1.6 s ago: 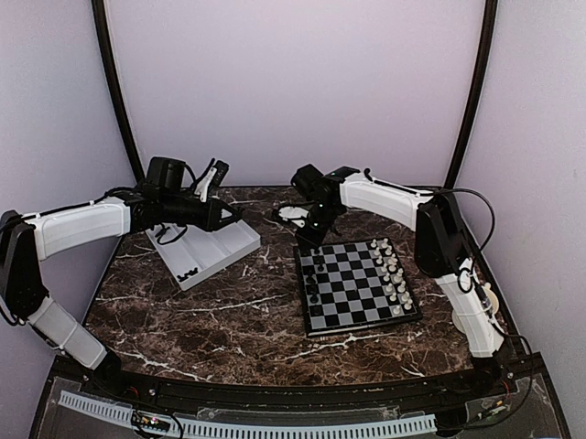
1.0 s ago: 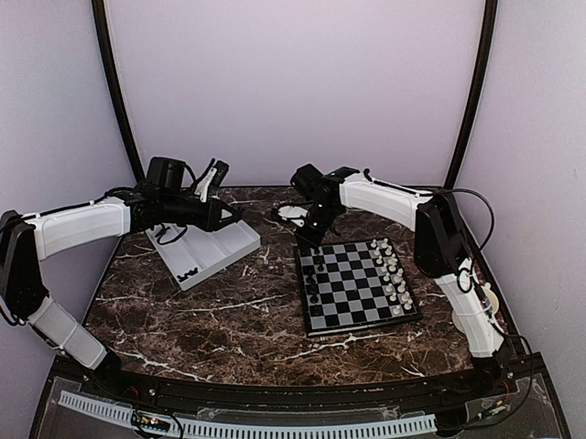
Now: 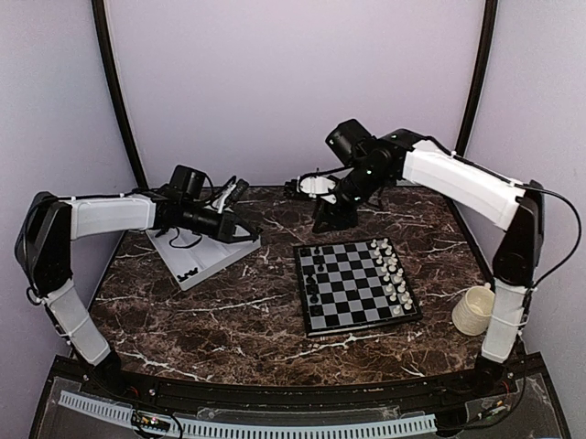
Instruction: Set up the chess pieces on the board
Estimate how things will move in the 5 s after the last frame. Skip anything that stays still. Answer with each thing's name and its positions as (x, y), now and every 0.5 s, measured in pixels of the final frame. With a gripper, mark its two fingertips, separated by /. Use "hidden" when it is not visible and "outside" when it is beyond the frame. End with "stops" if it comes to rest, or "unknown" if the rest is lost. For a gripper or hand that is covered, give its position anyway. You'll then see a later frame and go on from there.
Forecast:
black chess piece: (256, 235) (266, 250) (276, 264) (277, 265) (277, 266) (272, 232) (288, 224) (294, 224) stops
left gripper: (257, 233)/(255, 239) (268, 247)/(266, 253) (278, 261)/(276, 267) (278, 262)/(277, 268) (278, 263)/(277, 269) (272, 230)/(271, 235) (288, 223)/(287, 226) (294, 221)/(293, 225) stops
right gripper: (314, 230)/(323, 231) (304, 245)/(314, 248) (294, 259)/(304, 264) (289, 263)/(300, 268) (283, 267)/(297, 272) (299, 236)/(304, 242) (294, 228)/(299, 233) (294, 227)/(299, 233) (296, 226)/(300, 232) (325, 226)/(331, 232) (375, 227)/(384, 234)

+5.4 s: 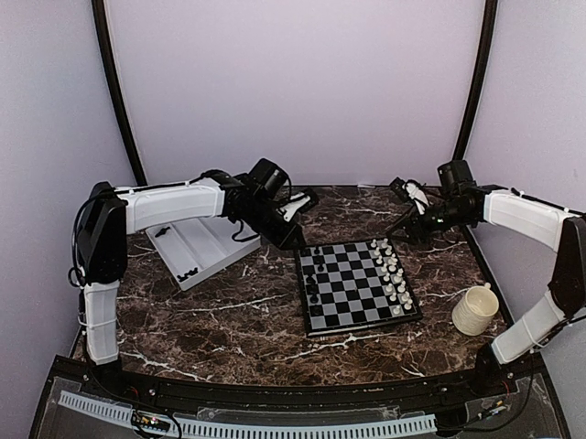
black chess piece: (302, 251) (303, 259) (305, 262) (306, 264) stops
left gripper: (305, 246)/(300, 249) (306, 254)/(301, 257) (308, 258)/(303, 261) (309, 261)/(304, 264) (310, 262)/(304, 265) (310, 263)/(305, 266) (310, 263)/(304, 266) (313, 258)/(303, 261) (286, 247)/(277, 250) (225, 237)/(216, 238) (167, 227)/(158, 227)

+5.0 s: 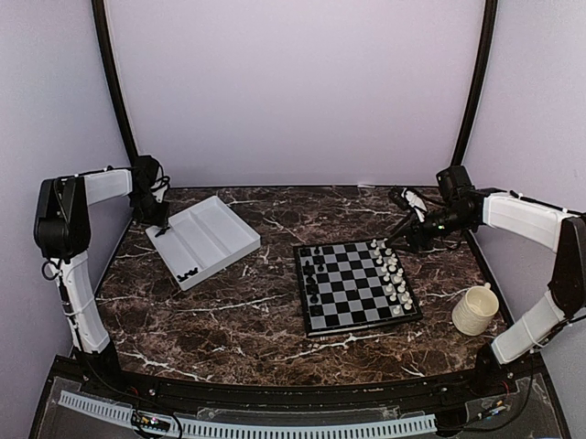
black chess pawn: (162, 231) (161, 233) (160, 234) (162, 236) (162, 242) (207, 228) (278, 231) (311, 235) (306, 233) (289, 229) (279, 226)
left gripper: (167, 227)/(158, 227) (166, 231)/(158, 231) (165, 235)/(157, 234) (166, 238)/(160, 237) (165, 244)/(160, 243) (210, 227)/(205, 230) (279, 230)/(277, 235) (311, 237)/(308, 242) (307, 234)/(304, 239) (290, 229)/(287, 232) (281, 224)/(278, 228)
right gripper: (385, 241)/(390, 247) (385, 241)/(390, 247) (385, 241)/(390, 247) (384, 241)/(389, 248) (383, 241)/(388, 247) (376, 224)/(381, 230) (342, 212)/(346, 218) (316, 220)/(321, 225) (316, 234)/(321, 238) (325, 257)/(330, 261) (327, 270)/(332, 273)

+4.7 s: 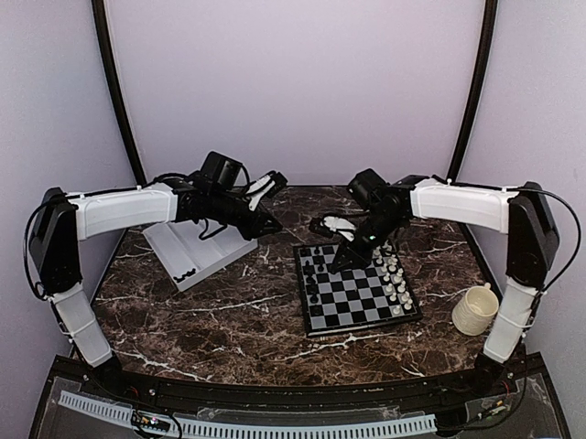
black chess pawn: (280, 228) (278, 224) (276, 221) (276, 220) (276, 221) (276, 221) (279, 223) (293, 232) (294, 211) (286, 171) (288, 168)
left gripper: (282, 226)/(279, 230) (280, 223)/(277, 226) (277, 219)/(275, 223) (277, 219)/(275, 222) (277, 219)/(275, 223) (277, 219)/(275, 223) (280, 221)/(278, 225) (294, 230)/(291, 234) (295, 207)/(292, 212) (287, 164)/(285, 169) (289, 161)/(287, 166)
right gripper: (330, 269)/(334, 272) (325, 272)/(330, 274) (321, 275)/(326, 277) (320, 276)/(325, 278) (320, 276)/(325, 278) (318, 274)/(326, 277) (319, 266)/(328, 269) (325, 241)/(334, 244) (322, 215)/(330, 219) (312, 189)/(319, 194) (294, 184)/(302, 189)

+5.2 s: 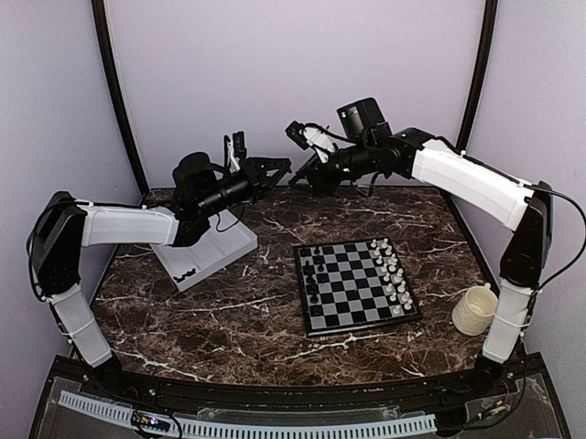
black chess pawn: (289, 169) (290, 170) (294, 175) (308, 200) (328, 248) (346, 265) (356, 284) (356, 288) (365, 297) stops
left gripper: (290, 162)/(288, 167) (291, 165)/(289, 169) (292, 167)/(291, 172) (283, 158)/(283, 162) (246, 171)/(242, 179) (237, 180)/(234, 187) (235, 184)/(232, 190) (236, 185)/(233, 191) (237, 186)/(233, 192) (291, 216)/(280, 227) (345, 248)/(326, 264)
right gripper: (288, 182)/(297, 187) (287, 178)/(293, 184) (292, 177)/(296, 181) (305, 198)/(310, 202) (325, 247)/(332, 250) (343, 264)/(349, 266) (353, 282)/(360, 283) (353, 286)/(361, 286) (348, 279)/(362, 279) (379, 246)/(391, 249) (410, 214)/(418, 219)

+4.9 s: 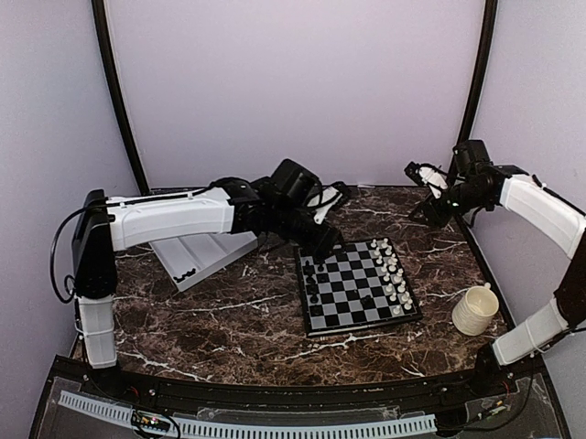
black chess pawn: (365, 299) (365, 299) (365, 300) (363, 301) (363, 301) (359, 299) (352, 269) (351, 257) (351, 249) (350, 239) (327, 222)
left gripper: (343, 244)/(324, 262) (359, 275)/(344, 287) (369, 295)/(357, 304) (369, 297)/(359, 305) (368, 298)/(360, 304) (363, 296)/(356, 302) (354, 266)/(350, 272) (353, 255)/(349, 261) (353, 249)/(348, 255) (341, 252)/(330, 261) (278, 217)/(264, 232)
right gripper: (409, 215)/(418, 220) (412, 203)/(419, 209) (414, 196)/(420, 203) (413, 198)/(419, 204) (413, 198)/(419, 204) (413, 198)/(419, 204) (396, 199)/(402, 205) (365, 225)/(372, 231) (347, 242)/(352, 248) (346, 236)/(351, 240) (326, 220)/(329, 224)

